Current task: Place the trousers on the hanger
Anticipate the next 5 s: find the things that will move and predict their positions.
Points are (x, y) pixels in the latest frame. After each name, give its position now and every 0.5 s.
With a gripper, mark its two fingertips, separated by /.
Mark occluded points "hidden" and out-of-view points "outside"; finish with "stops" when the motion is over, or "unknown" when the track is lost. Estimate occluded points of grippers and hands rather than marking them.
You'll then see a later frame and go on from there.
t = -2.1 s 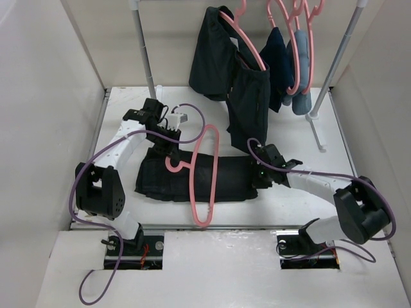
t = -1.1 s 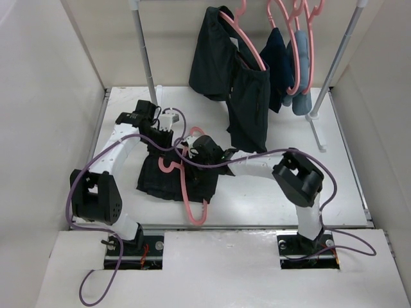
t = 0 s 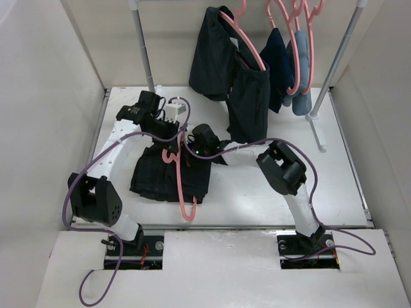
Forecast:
black folded trousers: (171, 174) (171, 175) (172, 175) (173, 174) (178, 170) (177, 171) (177, 172) (174, 162) (167, 161) (165, 169) (172, 161)
pink plastic hanger: (182, 171) (185, 170) (186, 169) (189, 164) (202, 158) (204, 162) (204, 160) (210, 155) (205, 154) (202, 160) (201, 148)
robot's left gripper: (178, 150)/(179, 151) (182, 149)/(183, 150) (180, 149)/(182, 149) (174, 141)/(181, 145) (149, 111)/(169, 118) (178, 161)/(193, 167) (190, 171)/(191, 171) (185, 150)/(186, 151) (162, 145)/(163, 145) (144, 182)/(145, 183) (127, 147)/(144, 154)
robot's right gripper: (177, 165)/(177, 165) (186, 165)/(194, 158) (177, 184)/(186, 176) (178, 179)/(179, 179) (194, 169)/(195, 170) (196, 174)/(197, 174) (198, 173)/(198, 173) (208, 166)/(209, 167) (207, 167)/(208, 167) (209, 171)/(209, 171) (206, 161)/(207, 161)

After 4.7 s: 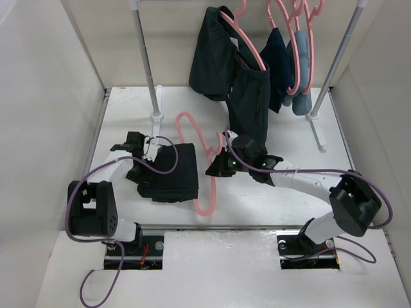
black folded trousers: (166, 173) (178, 153) (191, 137) (197, 137) (197, 137) (191, 142) (185, 139) (186, 135) (181, 126) (184, 106) (190, 84)
pink plastic hanger: (201, 162) (201, 138) (201, 118) (197, 121) (191, 117) (183, 120) (180, 112) (182, 108) (177, 100) (177, 78) (180, 52)
robot's left gripper: (139, 182)/(149, 186) (147, 112)/(167, 130) (193, 153)/(204, 170) (193, 154)/(208, 166) (197, 158)/(199, 159) (194, 150)/(195, 150) (194, 138)/(194, 137) (193, 133)/(193, 132) (190, 128)/(191, 128) (188, 120)/(188, 119) (189, 79)/(188, 78)
robot's right gripper: (207, 172)/(208, 172) (203, 150)/(204, 150) (196, 133)/(197, 133) (192, 135)/(193, 135) (186, 133)/(187, 133) (190, 124)/(204, 118) (193, 177)/(206, 158) (179, 147)/(188, 139) (186, 130)/(187, 129) (182, 128)/(200, 114) (216, 118)/(239, 106)

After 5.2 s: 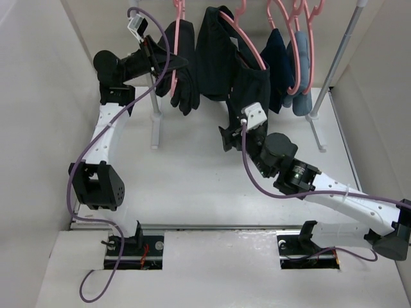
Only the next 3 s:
black folded trousers: (179, 67) (192, 71) (181, 72) (187, 68) (184, 76) (186, 77) (186, 69)
robot's left gripper: (188, 62)/(187, 61) (191, 59)/(191, 58) (187, 70)/(190, 63) (158, 69)/(177, 66) (116, 98)/(145, 99) (110, 157)/(136, 154) (104, 152)/(130, 146)
robot's right gripper: (219, 125)/(241, 113) (222, 130)/(244, 118) (227, 132)/(251, 119) (229, 139)/(253, 126) (257, 151)/(280, 147) (289, 156)/(313, 161) (292, 157)/(315, 164)

